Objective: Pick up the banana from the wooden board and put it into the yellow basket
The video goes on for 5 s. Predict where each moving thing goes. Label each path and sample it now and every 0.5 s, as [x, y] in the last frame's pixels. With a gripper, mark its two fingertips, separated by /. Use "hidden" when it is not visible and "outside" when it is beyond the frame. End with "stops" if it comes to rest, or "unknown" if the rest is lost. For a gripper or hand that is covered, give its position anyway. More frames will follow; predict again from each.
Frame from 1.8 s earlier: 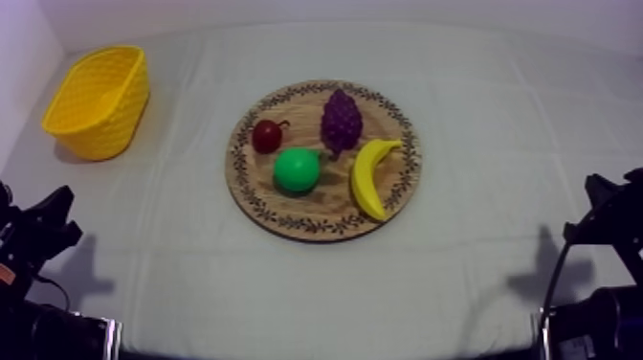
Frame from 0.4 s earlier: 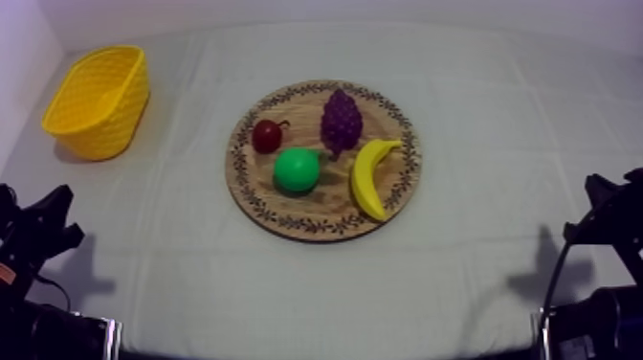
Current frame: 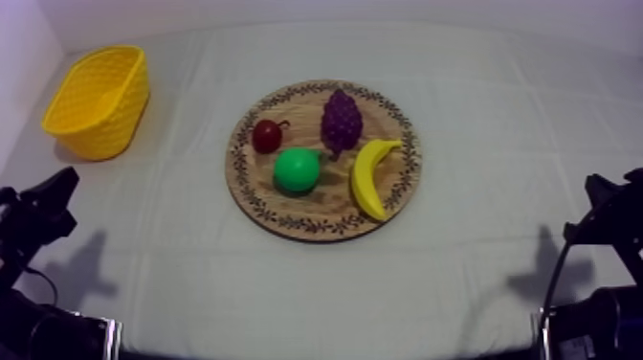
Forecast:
green pear: [297, 169] [297, 169] [297, 169] [297, 169] [297, 169] [297, 169] [297, 169] [297, 169] [293, 166] [288, 162] [283, 159]
robot's left gripper: [76, 174]/[76, 174] [79, 88]/[79, 88] [175, 41]/[175, 41] [289, 58]/[289, 58] [323, 108]/[324, 108] [301, 128]/[338, 123] [303, 125]/[358, 122] [323, 152]/[373, 153] [337, 164]/[382, 165] [344, 175]/[382, 176] [348, 177]/[373, 179]

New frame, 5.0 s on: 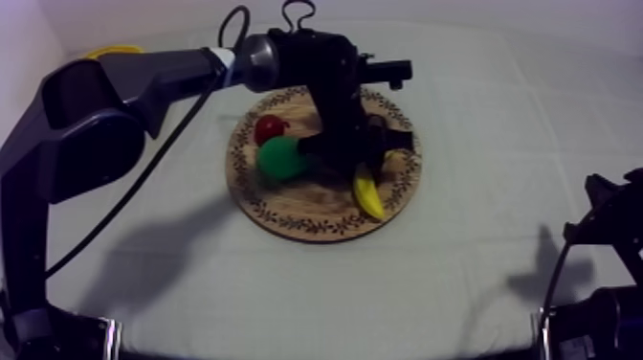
yellow banana: [370, 178] [294, 132] [218, 85] [142, 48] [79, 52] [85, 78] [93, 95] [102, 108] stops
green pear: [283, 159] [285, 166] [288, 173] [289, 176] [288, 168] [288, 175] stops
robot's left gripper: [348, 177]/[373, 179] [358, 147]/[386, 149] [267, 82]/[296, 75] [118, 73]/[141, 61] [65, 70]/[84, 58] [74, 94]/[93, 82] [78, 92]/[97, 81] [107, 69]/[108, 69] [107, 90]/[107, 90] [64, 158]/[64, 158] [71, 189]/[71, 189]

